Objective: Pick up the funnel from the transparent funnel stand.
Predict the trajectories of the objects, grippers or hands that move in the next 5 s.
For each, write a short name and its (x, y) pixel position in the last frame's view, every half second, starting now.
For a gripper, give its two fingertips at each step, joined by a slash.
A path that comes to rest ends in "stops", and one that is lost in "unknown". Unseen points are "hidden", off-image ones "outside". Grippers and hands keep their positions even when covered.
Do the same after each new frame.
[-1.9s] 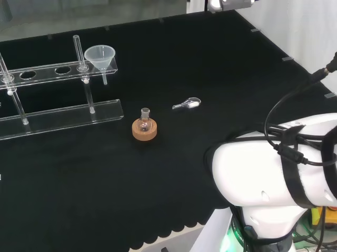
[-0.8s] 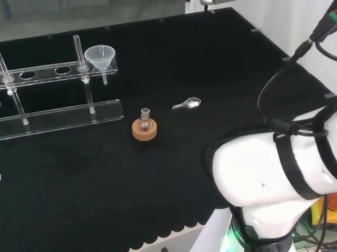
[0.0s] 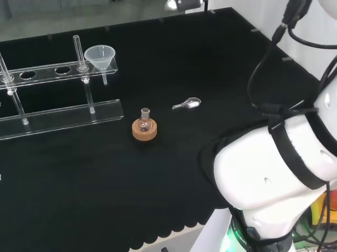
robot gripper: outside (93, 15)/(91, 9) (86, 27)/(83, 20) (80, 38)/(78, 31) (78, 47)/(76, 41) (76, 53)/(75, 46) (81, 63)/(79, 56) (82, 70)/(82, 62) (82, 71)/(81, 63) (84, 71)/(83, 64) (85, 70)/(85, 62)

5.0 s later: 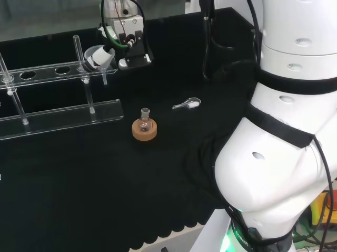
robot gripper: (85, 70)/(85, 62) (86, 70)/(85, 62) (86, 69)/(86, 62) (87, 70)/(86, 62) (90, 71)/(89, 63) (93, 69)/(93, 61) (95, 69)/(95, 61) (97, 68)/(96, 61) (98, 68)/(97, 60) (99, 67)/(98, 60) (97, 61)/(96, 54)

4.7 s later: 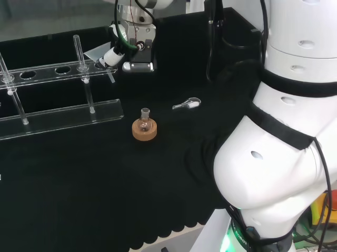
robot gripper: (100, 67)/(98, 60) (96, 57)/(94, 51) (92, 48)/(90, 41) (85, 51)/(83, 44) (83, 57)/(81, 50) (84, 60)/(82, 53) (83, 61)/(81, 54) (84, 62)/(83, 54) (86, 63)/(85, 55) (88, 64)/(87, 56) (89, 64)/(88, 56)

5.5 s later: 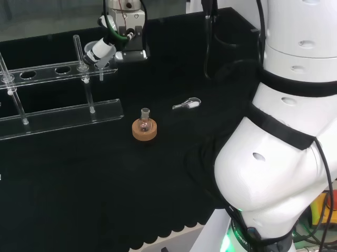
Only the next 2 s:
translucent plastic funnel: (100, 56) (101, 48) (103, 37) (106, 27) (108, 18)
robot gripper: (87, 62)/(87, 55) (88, 56)/(88, 48) (89, 45)/(89, 37) (92, 35)/(92, 27) (95, 28)/(95, 20)

